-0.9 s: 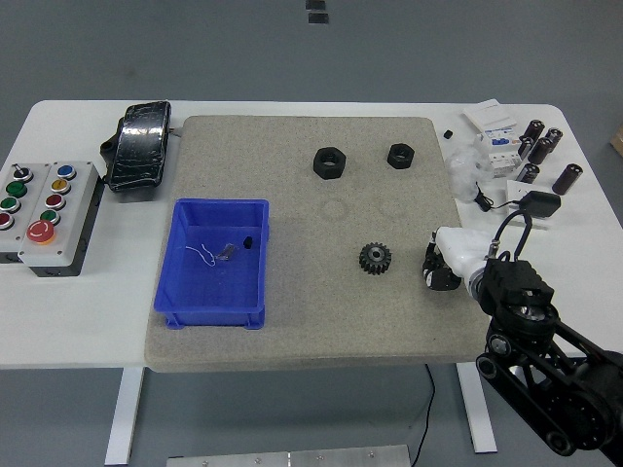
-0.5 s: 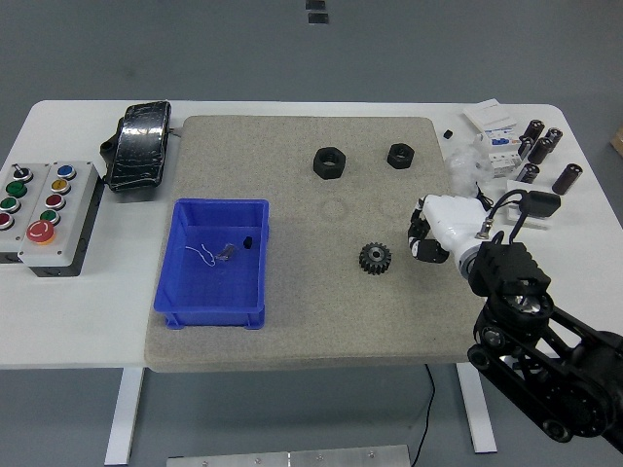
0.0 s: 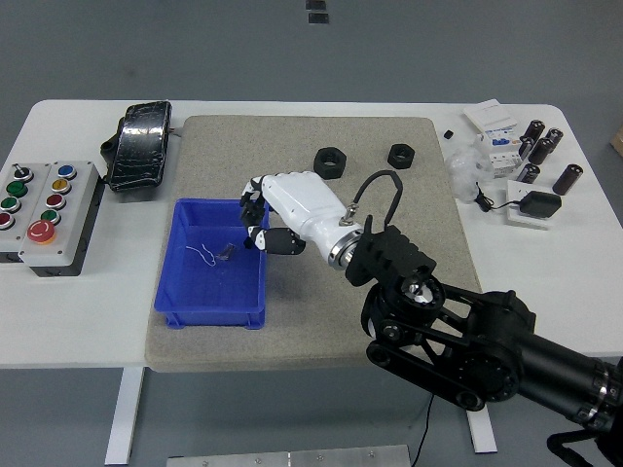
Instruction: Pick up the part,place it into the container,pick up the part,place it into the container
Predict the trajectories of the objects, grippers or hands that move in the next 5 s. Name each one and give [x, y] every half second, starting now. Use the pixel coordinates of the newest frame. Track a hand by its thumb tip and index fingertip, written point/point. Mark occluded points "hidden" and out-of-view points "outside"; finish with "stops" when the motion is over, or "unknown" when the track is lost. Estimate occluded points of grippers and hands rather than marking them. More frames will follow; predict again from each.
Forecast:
small black gear: [252, 214] [233, 261] [217, 275] [217, 275] [217, 275] [217, 275] [217, 275] [217, 275] [210, 268] stops
large black gear: hidden [375, 258] [375, 258] [375, 258] [375, 258] [374, 257] [352, 226] [222, 258] [210, 293] [234, 291] [234, 291]
white five-fingered robot hand: [250, 231]/[244, 201] [233, 277]/[217, 247] [249, 242]/[242, 214] [350, 272]/[356, 218] [358, 271]/[365, 228] [361, 269]/[368, 235] [341, 240]/[345, 208] [214, 279]/[208, 240] [210, 295]/[202, 239] [273, 218]/[285, 166] [410, 200]/[436, 162]

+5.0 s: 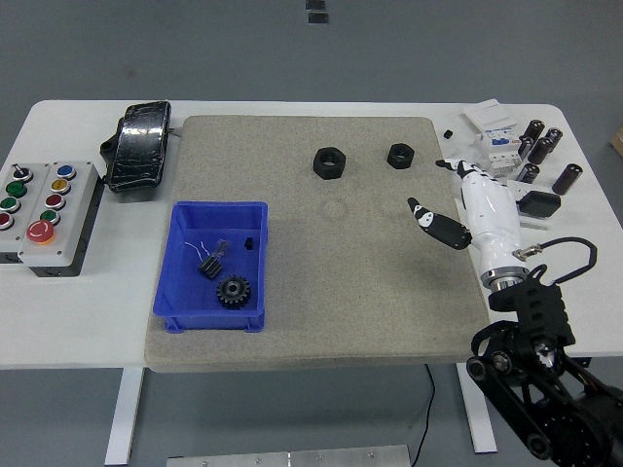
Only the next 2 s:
white five-fingered robot hand: [410, 200]/[436, 162] [430, 182]/[458, 152] [451, 175]/[477, 150] [432, 189]/[454, 167] [421, 183]/[435, 165]

